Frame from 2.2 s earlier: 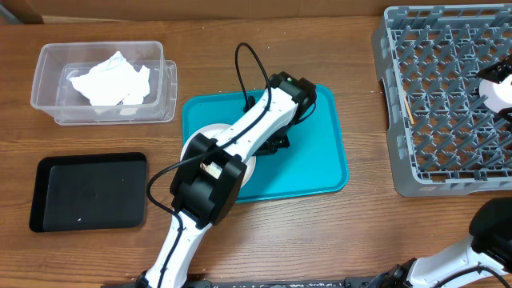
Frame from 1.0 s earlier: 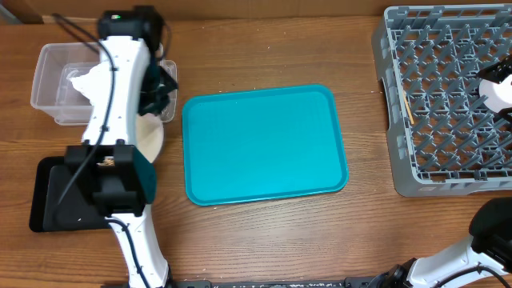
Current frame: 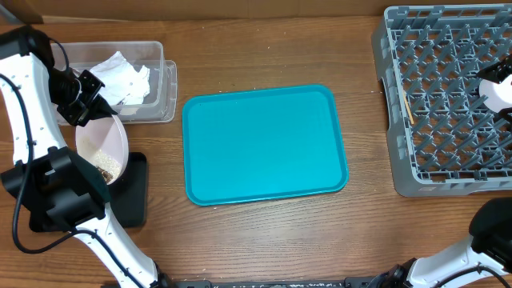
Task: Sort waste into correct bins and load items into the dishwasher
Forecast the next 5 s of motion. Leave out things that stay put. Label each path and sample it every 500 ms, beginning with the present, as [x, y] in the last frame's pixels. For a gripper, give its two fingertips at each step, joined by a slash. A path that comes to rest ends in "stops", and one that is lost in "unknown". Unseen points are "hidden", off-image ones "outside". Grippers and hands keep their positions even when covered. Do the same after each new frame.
white plate: [102, 149] [96, 150] [100, 160] [92, 161] [97, 159] [96, 156] [101, 160] [95, 156] [93, 152] [90, 152] [88, 154]
white rice: [101, 161] [96, 165] [98, 174] [90, 178] [93, 182] stops
brown food scrap: [102, 173] [95, 175] [99, 187] [91, 190] [84, 201] [82, 197] stops
robot's left gripper: [117, 114]/[117, 114] [106, 115]/[106, 115] [107, 127]/[107, 127] [91, 123]/[91, 123] [94, 125]/[94, 125] [87, 121]/[87, 120] [89, 131]/[89, 131] [78, 126]/[78, 126] [73, 122]/[73, 122] [71, 125]/[70, 125] [70, 130]/[69, 130]

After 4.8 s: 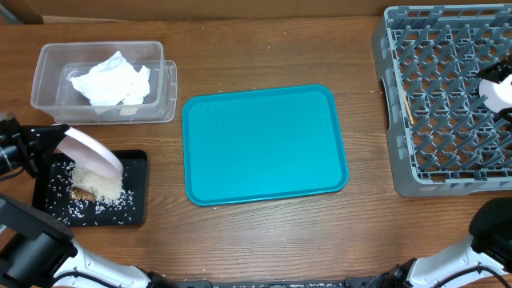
white plate: [89, 154] [86, 154] [102, 143] [141, 127] [238, 120] [261, 120] [264, 132] stops
robot's left gripper: [69, 128]/[69, 127] [68, 131]/[68, 131] [70, 132]/[70, 132] [144, 108]/[144, 108] [270, 114]/[270, 114] [293, 134]/[299, 136] [281, 130]/[291, 132] [104, 98]/[146, 73] [50, 128]/[86, 94] stops
robot's right gripper: [474, 75]/[498, 110] [474, 75]/[498, 110] [474, 75]/[498, 110] [474, 75]/[498, 110] [474, 75]/[498, 110] [474, 75]/[498, 110] [474, 75]/[498, 110] [474, 74]/[498, 109] [422, 66]/[449, 93] [281, 102]/[316, 98] [286, 130]/[310, 131]

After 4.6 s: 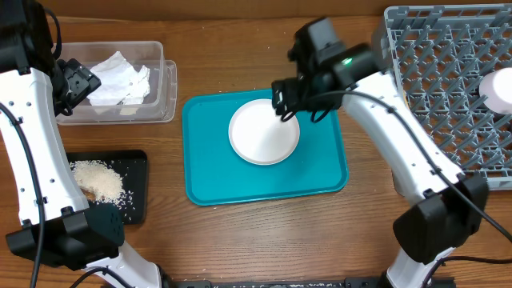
white plate: [264, 132] [264, 132] [264, 132] [279, 118] [357, 62] [409, 25] [414, 29] [414, 42] [413, 39] [412, 34] [412, 34]
robot's right gripper: [276, 107]/[311, 104] [286, 132]/[309, 133] [286, 142]/[307, 144] [303, 141]/[304, 141] [416, 55]/[416, 55] [460, 22]/[460, 22] [460, 30]/[460, 30] [452, 37]/[454, 37] [415, 45]/[454, 53] [377, 66]/[419, 80] [318, 89]/[358, 95]

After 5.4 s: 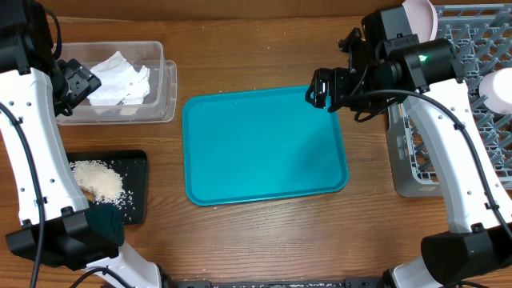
robot's right gripper: [308, 99]/[347, 103] [324, 111]/[355, 109] [330, 130]/[351, 127] [331, 131]/[343, 130] [339, 134]/[342, 135] [343, 135]/[345, 135] [342, 115]/[365, 117] [349, 67]/[384, 74] [374, 104]/[424, 112] [379, 120]/[429, 132] [396, 171]/[446, 188]

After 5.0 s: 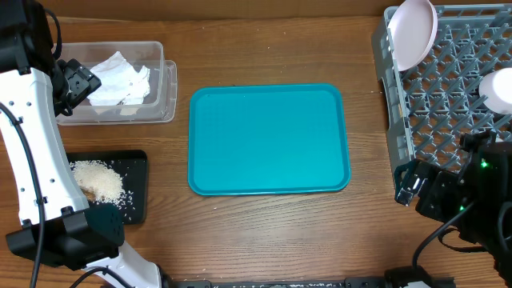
robot's left gripper: [50, 128]/[87, 94] [50, 128]/[87, 94] [51, 128]/[87, 94] [51, 128]/[87, 94] [51, 128]/[87, 94] [51, 128]/[87, 94] [51, 128]/[87, 94] [50, 129]/[87, 96] [99, 126]/[137, 103] [134, 162]/[168, 146] [141, 175]/[174, 163]
robot's right gripper: [396, 171]/[446, 188] [394, 171]/[445, 185] [361, 142]/[402, 141] [348, 163]/[383, 155] [359, 165]/[396, 160] [365, 163]/[403, 161] stops

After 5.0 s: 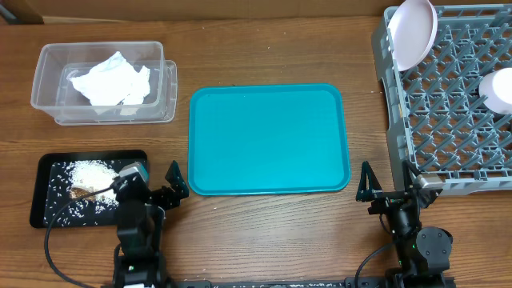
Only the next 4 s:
robot's left gripper: [141, 175]/[174, 163] [141, 186]/[176, 174] [130, 175]/[168, 165] [129, 172]/[171, 167] stops

